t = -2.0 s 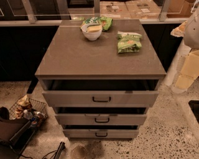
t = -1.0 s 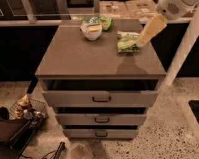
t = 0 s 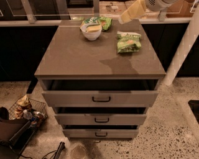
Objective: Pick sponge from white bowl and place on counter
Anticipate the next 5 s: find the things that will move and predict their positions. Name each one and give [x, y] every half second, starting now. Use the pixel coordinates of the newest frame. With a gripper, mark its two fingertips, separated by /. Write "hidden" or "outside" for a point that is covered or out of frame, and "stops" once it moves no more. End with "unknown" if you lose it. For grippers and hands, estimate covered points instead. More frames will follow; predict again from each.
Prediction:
robot gripper: [120, 22]/[120, 18] [117, 25]/[117, 21] [115, 23]/[115, 19] [100, 22]/[102, 18] [89, 25]/[92, 20] [83, 28]/[85, 23] [83, 31]/[84, 25] [84, 32]/[84, 26] [85, 34]/[84, 26] [89, 31]/[89, 26] [90, 29]/[91, 25]

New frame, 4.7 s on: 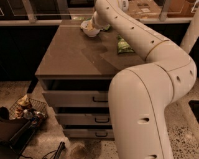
yellow and green sponge: [93, 27] [93, 25] [94, 24] [97, 20] [102, 13] [105, 11] [103, 16] [90, 36] [75, 55] [70, 53] [69, 52]
robot gripper: [90, 30]/[90, 26] [91, 29]/[91, 24] [92, 27]/[92, 23] [94, 23]/[95, 20] [99, 16]/[99, 13] [103, 14]/[103, 10] [102, 18]/[102, 15] [89, 38]/[90, 34] [75, 58]/[76, 54] [71, 59]/[73, 52] [70, 59]/[74, 51]

